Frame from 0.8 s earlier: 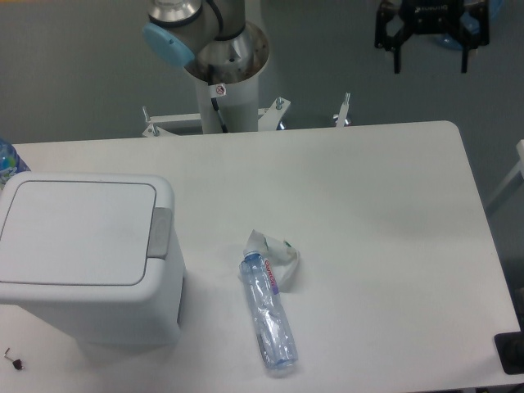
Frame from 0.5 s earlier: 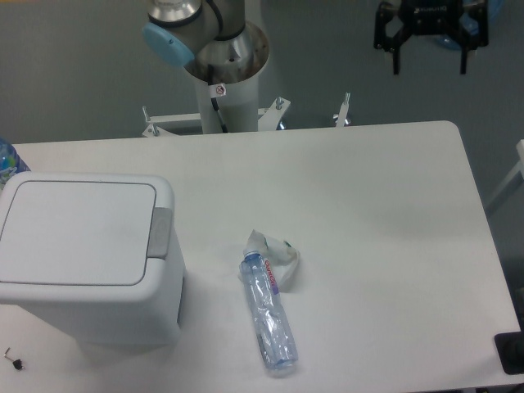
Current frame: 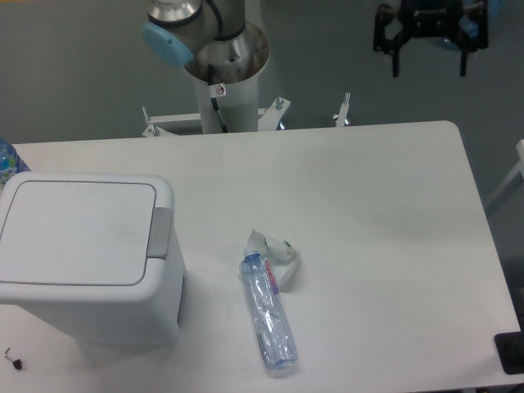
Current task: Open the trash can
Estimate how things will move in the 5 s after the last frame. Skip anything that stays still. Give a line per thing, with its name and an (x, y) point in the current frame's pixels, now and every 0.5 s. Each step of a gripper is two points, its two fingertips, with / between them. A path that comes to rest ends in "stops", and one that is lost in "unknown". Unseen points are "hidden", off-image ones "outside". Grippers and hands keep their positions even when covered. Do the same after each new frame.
gripper: (465, 69)/(402, 71) (438, 106)/(375, 111) (385, 158)/(322, 169) (333, 187)/(270, 194) (284, 206)/(221, 210) (245, 227)/(181, 231) (235, 227)/(172, 233) (231, 227)/(168, 233) stops

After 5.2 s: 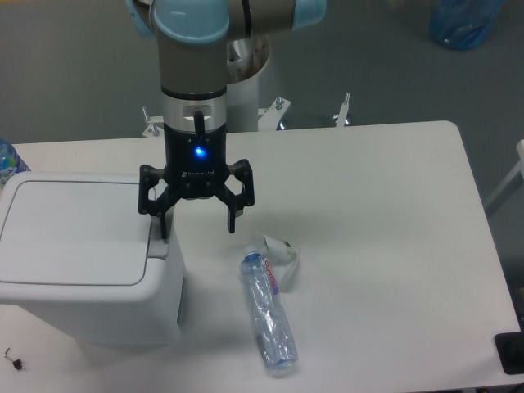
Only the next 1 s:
white trash can lid: (76, 233) (70, 227) (7, 205)

